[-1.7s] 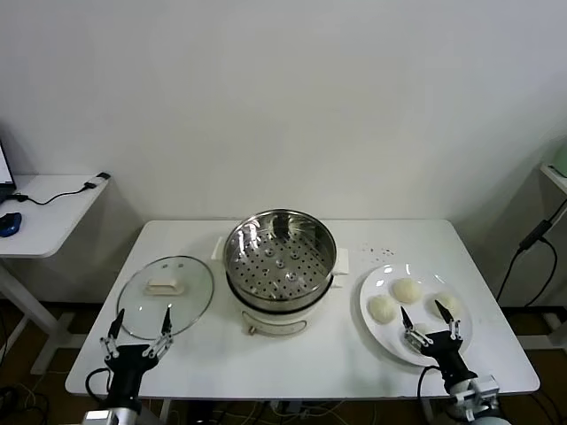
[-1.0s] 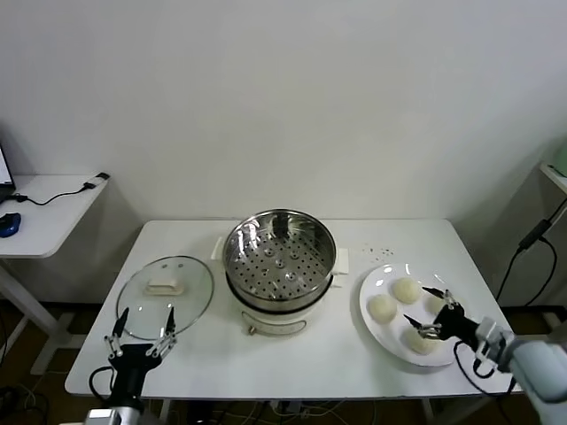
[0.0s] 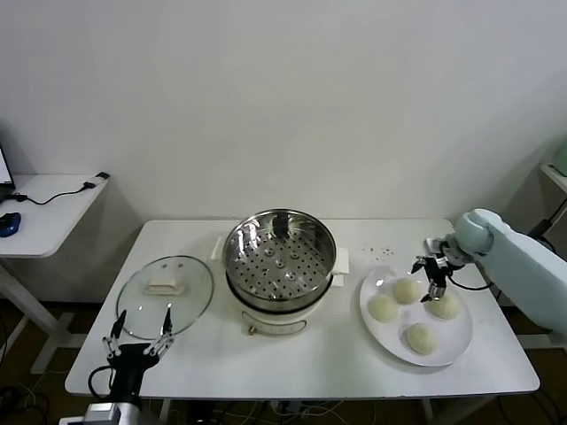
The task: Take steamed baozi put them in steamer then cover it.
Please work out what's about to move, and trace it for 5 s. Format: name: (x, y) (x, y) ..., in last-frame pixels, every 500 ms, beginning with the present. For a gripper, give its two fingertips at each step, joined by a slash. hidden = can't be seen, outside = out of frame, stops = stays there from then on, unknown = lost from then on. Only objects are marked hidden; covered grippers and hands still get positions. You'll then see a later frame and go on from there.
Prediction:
white baozi: (407, 290) (406, 289) (406, 287) (402, 274) (363, 222) (307, 206) (283, 228) (281, 238) (280, 244) stops
robot's left gripper: (127, 310)/(169, 308) (127, 310)/(169, 309) (127, 311)/(168, 309) (127, 313)/(169, 311) (128, 315)/(170, 313) (128, 313)/(170, 312) (129, 318)/(171, 317) (129, 321)/(171, 319) (130, 317)/(173, 315) (132, 318)/(175, 317) (131, 323)/(173, 322)
robot's right gripper: (412, 274)/(420, 301) (406, 276)/(415, 302) (406, 281)/(413, 303) (396, 258)/(406, 280) (345, 193)/(365, 211) (280, 205)/(307, 210) (269, 240)/(295, 239) (266, 241)/(297, 240) (286, 205)/(319, 214) (359, 211)/(373, 241) (388, 273)/(396, 304)

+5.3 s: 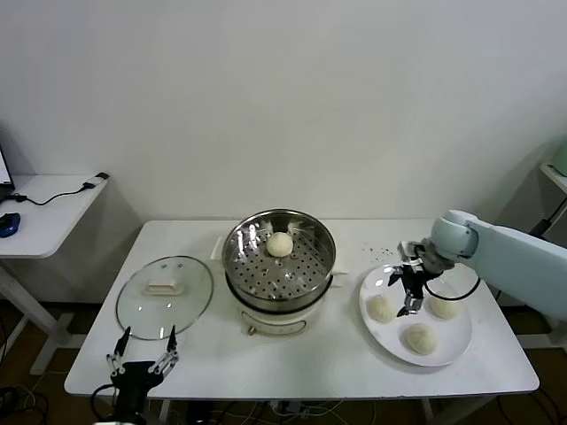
white baozi: (383, 309) (383, 309) (381, 307) (385, 267) (346, 220) (301, 232) (257, 258) (256, 261) (255, 265) stops
robot's right gripper: (391, 289)/(397, 319) (384, 295)/(389, 324) (381, 298)/(386, 321) (387, 254)/(390, 277) (342, 205)/(343, 229) (281, 221)/(283, 245) (258, 253)/(260, 276) (256, 254)/(259, 282) (301, 230)/(307, 260) (373, 263)/(382, 295) (411, 308)/(420, 341)

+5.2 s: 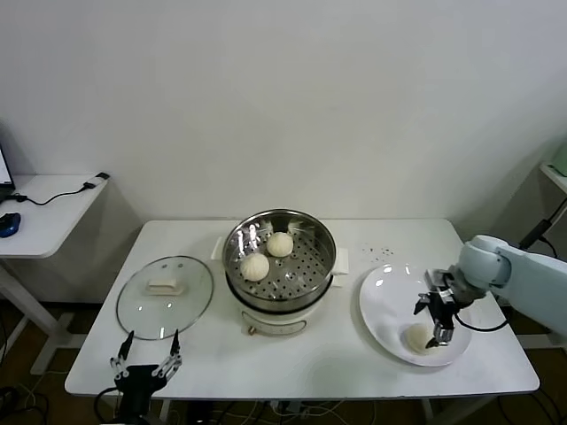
white baozi: (422, 338) (418, 332) (414, 325) (374, 292) (326, 251) (292, 260) (282, 282) (280, 286) stops
robot's left gripper: (135, 330)/(177, 329) (135, 332)/(177, 331) (135, 332)/(177, 331) (138, 333)/(180, 332) (141, 333)/(182, 333) (140, 339)/(181, 339) stops
robot's right gripper: (418, 316)/(427, 349) (418, 322)/(427, 351) (413, 317)/(422, 342) (386, 241)/(405, 261) (314, 220)/(341, 229) (276, 266)/(304, 267) (267, 287)/(298, 286) (265, 274)/(301, 274) (310, 225)/(337, 248) (395, 243)/(407, 272) (438, 282)/(447, 311)

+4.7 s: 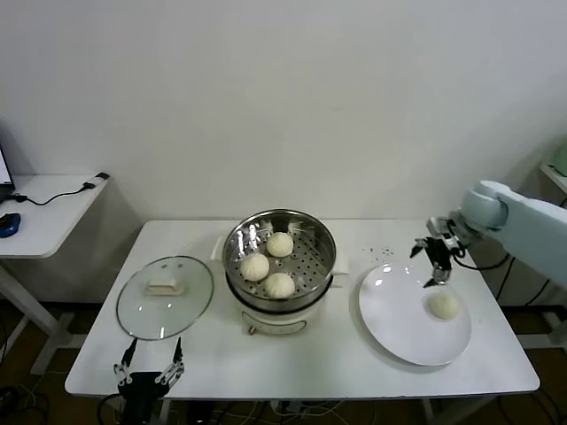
white baozi: (445, 305) (445, 305) (444, 305) (436, 288) (371, 239) (317, 230) (307, 254) (307, 262) stops
robot's left gripper: (139, 337)/(180, 337) (137, 340)/(178, 340) (136, 342)/(177, 342) (137, 343)/(179, 342) (149, 338)/(190, 340) (149, 336)/(191, 338) (148, 336)/(189, 338) (149, 336)/(190, 338) (147, 333)/(189, 336) (142, 328)/(185, 331) (133, 317)/(177, 323)
robot's right gripper: (416, 261)/(427, 290) (443, 288)/(452, 317) (439, 295)/(447, 320) (431, 279)/(436, 302) (374, 218)/(377, 240) (313, 223)/(318, 245) (307, 248)/(312, 270) (304, 249)/(309, 276) (308, 221)/(312, 250) (312, 191)/(303, 222) (345, 186)/(322, 208)

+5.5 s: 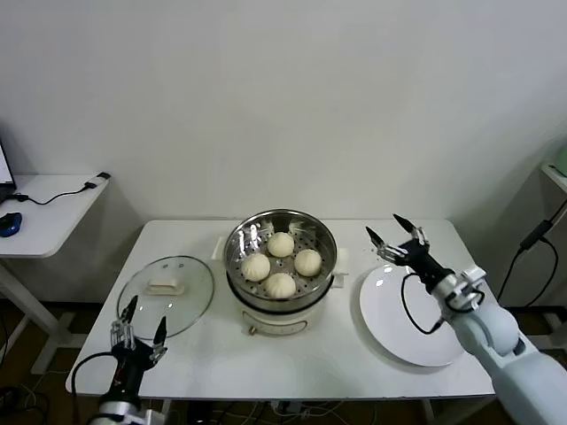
glass lid with white handle: (166, 297) (166, 297) (166, 297) (166, 297) (166, 297) (164, 297) (147, 288) (128, 277) (140, 263) (198, 255) (256, 248)
robot's left gripper: (135, 297)/(166, 316) (162, 288)/(170, 310) (161, 270)/(166, 291) (163, 264)/(167, 285) (161, 258)/(166, 277) (163, 265)/(165, 273) (156, 265)/(157, 267) (127, 247)/(128, 249) (126, 224)/(128, 226) (187, 222)/(188, 225) (248, 208)/(249, 211)
robot's right gripper: (393, 219)/(365, 231) (429, 257)/(400, 265) (431, 271)/(401, 279) (432, 273)/(402, 281) (432, 277)/(402, 286) (430, 279)/(400, 289) (433, 274)/(404, 285) (439, 272)/(410, 282) (433, 269)/(404, 279) (426, 267)/(398, 277) (432, 270)/(404, 280)

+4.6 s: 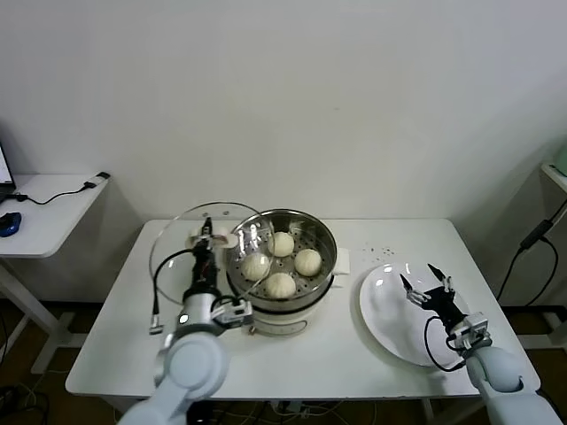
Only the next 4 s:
glass lid with white handle: (212, 254) (267, 246) (284, 251) (284, 253) (281, 254) stops
robot's left gripper: (200, 220)/(201, 222) (258, 209)/(258, 211) (281, 214)/(281, 216) (284, 218)/(284, 221) (280, 221)/(280, 224) (277, 222)/(277, 225) (272, 216)/(275, 233) (252, 216)/(262, 242) (181, 238)/(209, 259)
robot's right gripper: (427, 268)/(399, 278) (433, 270)/(405, 280) (436, 271)/(408, 280) (437, 271)/(409, 280) (437, 272)/(409, 281) (439, 272)/(411, 282) (443, 271)/(414, 280) (448, 270)/(419, 279) (448, 270)/(419, 277)

